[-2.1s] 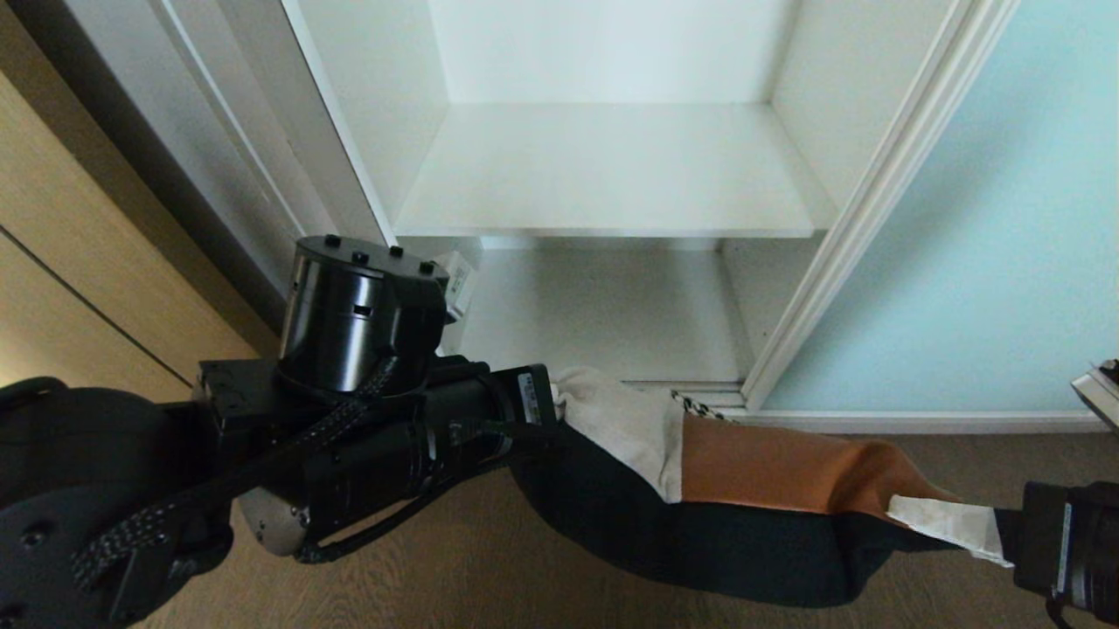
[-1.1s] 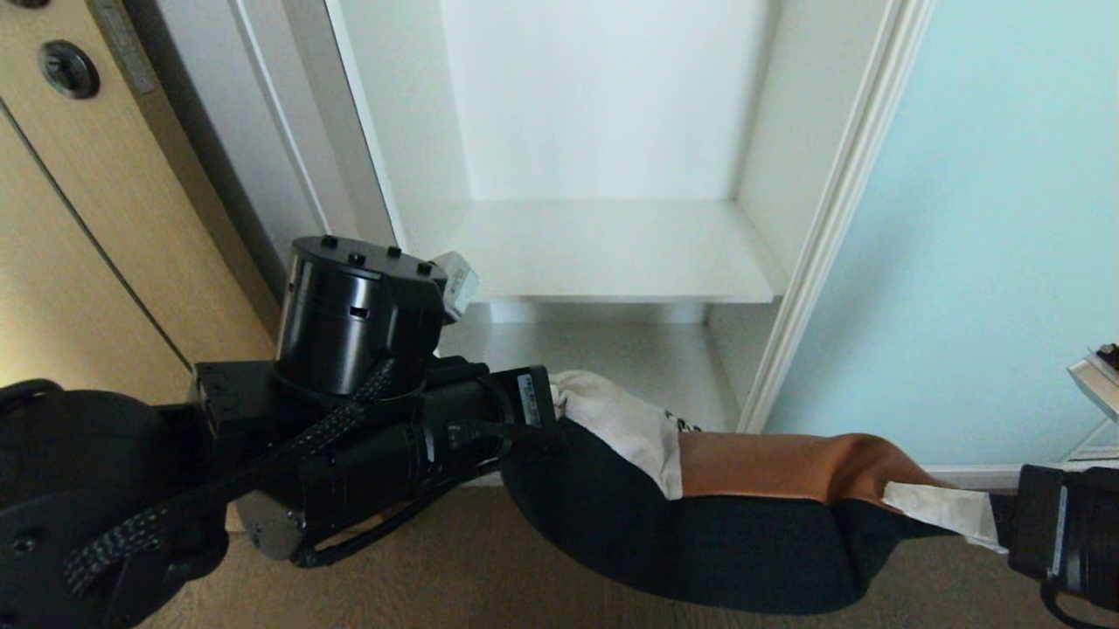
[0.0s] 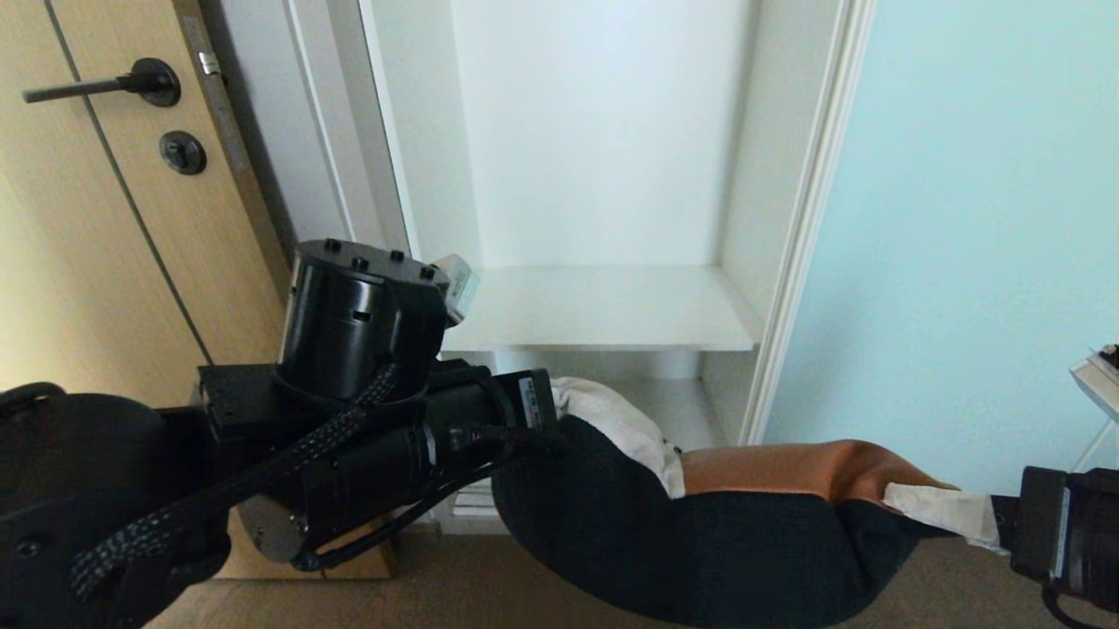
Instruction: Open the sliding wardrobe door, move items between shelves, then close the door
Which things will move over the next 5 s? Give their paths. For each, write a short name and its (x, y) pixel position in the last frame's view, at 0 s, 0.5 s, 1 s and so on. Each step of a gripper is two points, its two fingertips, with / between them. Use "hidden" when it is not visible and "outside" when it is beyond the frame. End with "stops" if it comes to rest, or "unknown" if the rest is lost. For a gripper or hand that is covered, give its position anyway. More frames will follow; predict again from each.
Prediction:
patchwork cushion: (703, 510) (702, 517) (696, 514) (695, 513) (694, 513) (692, 508) (681, 450) (670, 391) (659, 333) (643, 279) (616, 252)
light blue sliding wardrobe door: (965, 274) (965, 274) (965, 276) (973, 289) (982, 302) (990, 314) stops
robot's left gripper: (550, 390)/(551, 390) (545, 406)/(547, 406) (544, 399)/(545, 399) (546, 393)/(547, 392) (547, 392)/(548, 392) (547, 393)/(548, 393) (551, 376)/(552, 375) (546, 292)/(548, 291) (518, 190)/(520, 189) (493, 160)/(494, 159) (478, 155)/(479, 154)
robot's right gripper: (887, 474)/(892, 477) (879, 475)/(884, 478) (871, 462)/(875, 465) (870, 462)/(874, 465) (869, 457)/(873, 460) (869, 462)/(873, 465) (871, 448)/(875, 451) (855, 349)/(860, 352) (817, 221)/(822, 225) (788, 134)/(793, 138) (767, 142)/(773, 144)

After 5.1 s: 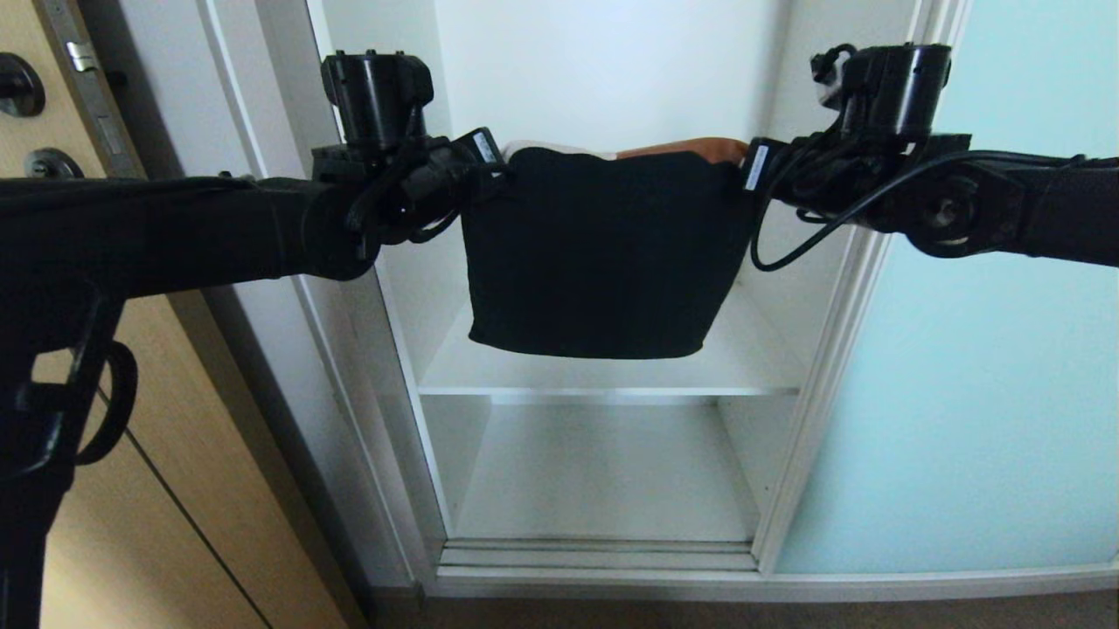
patchwork cushion: (607, 248) (605, 282) (609, 305) (609, 328) (601, 340) (590, 337) (584, 337) (581, 337) (581, 337) stops
robot's left gripper: (473, 158)/(474, 158) (484, 217)/(485, 216) (492, 270)/(493, 270) (503, 315)/(504, 315) (498, 331)/(499, 331) (487, 339)/(488, 339) (474, 342)/(487, 337) (458, 324)/(498, 308) (486, 353)/(515, 338) (506, 359)/(507, 358) (485, 351)/(486, 351)
robot's right gripper: (757, 154)/(762, 155) (730, 208)/(735, 209) (735, 256)/(739, 257) (727, 304)/(731, 305) (710, 342)/(714, 343) (695, 351)/(699, 352) stops

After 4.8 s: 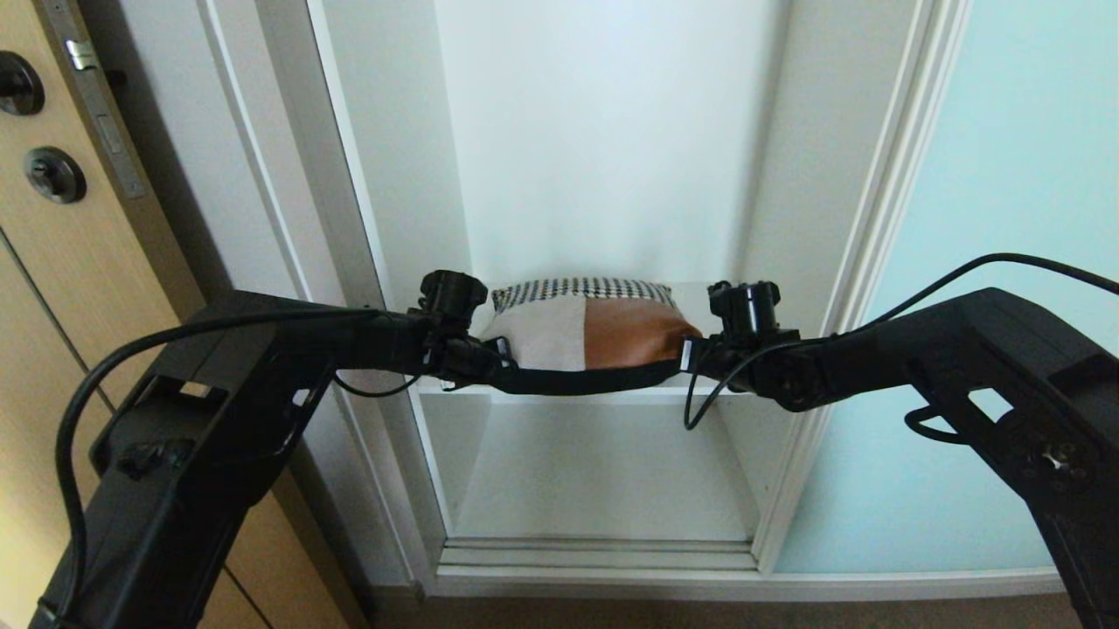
robot's left gripper: (494, 366)/(495, 366) (481, 324)/(482, 324) (487, 350)/(488, 350) (488, 358)/(489, 358) (490, 358)/(491, 358) (490, 358)/(491, 357) (496, 361)/(497, 361) (495, 363)/(496, 363) (496, 370)/(497, 370) (501, 371)/(501, 371) (506, 371)/(507, 371)
robot's right gripper: (691, 344)/(696, 345) (690, 345)/(695, 346) (684, 349)/(698, 351) (672, 340)/(713, 348) (688, 343)/(722, 352) (653, 382)/(654, 382) (654, 368)/(655, 368) stops

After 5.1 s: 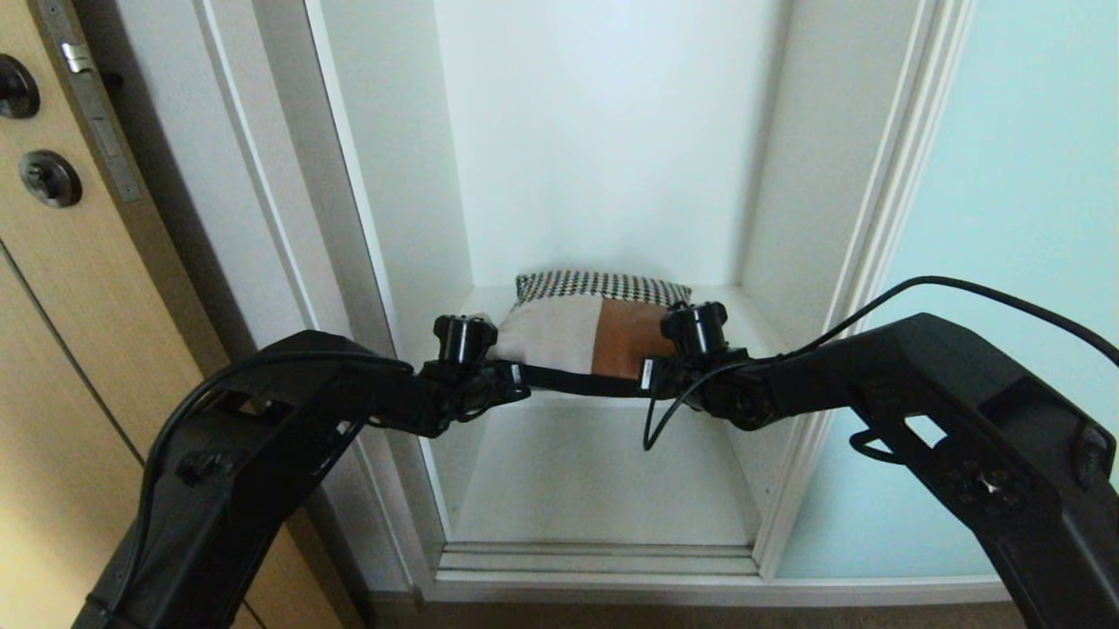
light blue sliding wardrobe door: (991, 318) (1007, 346) stops
robot's left gripper: (506, 372)/(507, 372) (506, 371)/(507, 371) (507, 370)/(508, 370) (486, 353)/(487, 353) (420, 318)/(421, 318) (317, 340)/(318, 339) (213, 404)/(215, 404) (72, 495)/(74, 495) outside outside outside
robot's right gripper: (658, 362)/(660, 362) (659, 362)/(660, 362) (660, 364)/(661, 364) (673, 359)/(674, 359) (721, 347)/(723, 347) (846, 372)/(848, 373) (1012, 418)/(1014, 418) outside outside outside outside

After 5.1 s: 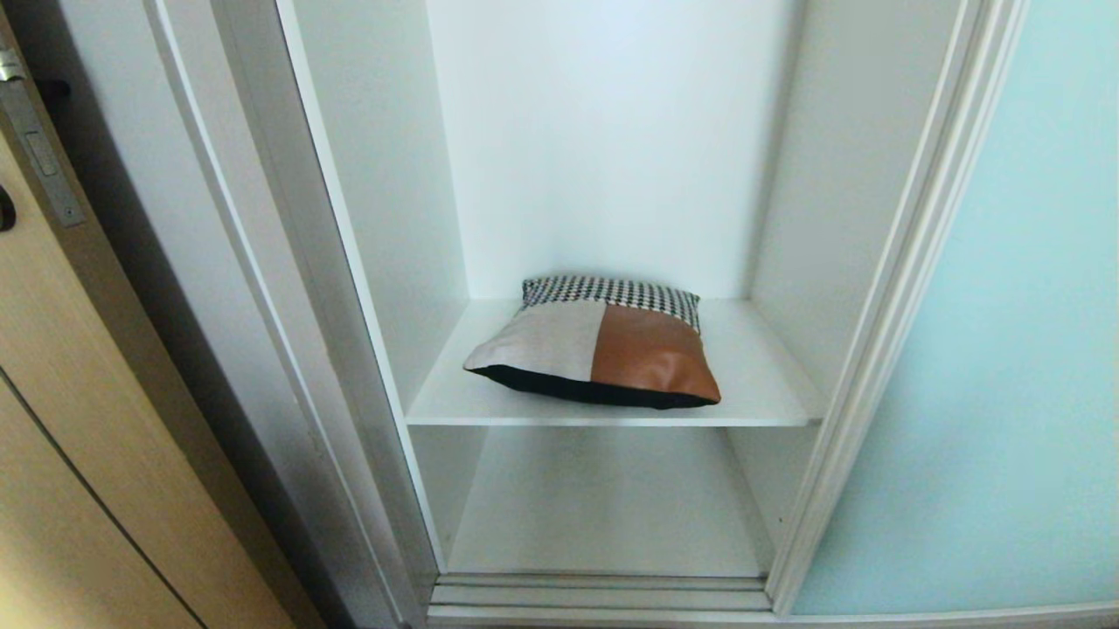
robot's right gripper: outside outside outside outside outside (1080, 336)/(1080, 338) (1009, 331)/(1010, 333) (978, 327)/(979, 328) (957, 322)/(957, 324) (944, 320)/(945, 322) (937, 311)/(938, 312)

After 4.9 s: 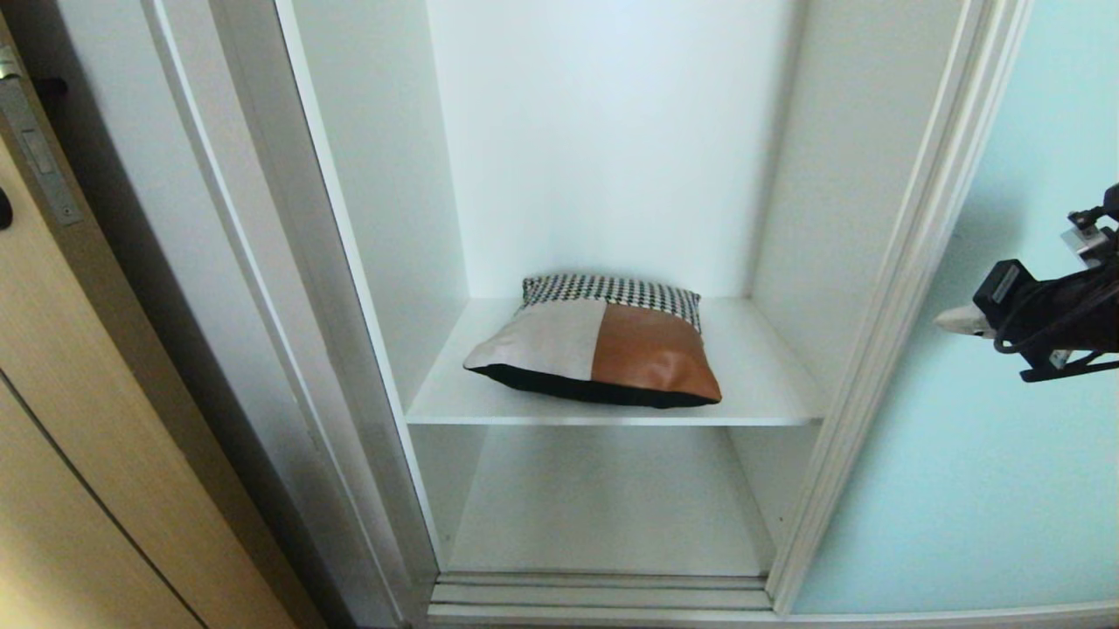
light blue sliding wardrobe door: (1007, 346) (1007, 346) (1007, 346) (1002, 345) (978, 338) (946, 328) (927, 323) (915, 319) stops
robot's right gripper: (938, 313)/(939, 314) (928, 309)/(928, 310) (926, 306)/(927, 307) (906, 308)/(906, 308) (856, 301)/(857, 302) (776, 299)/(777, 300) (854, 304)/(855, 305) (1049, 315)/(1050, 317) (1066, 340)/(1067, 341) (918, 345)/(919, 345) (778, 298)/(780, 299)

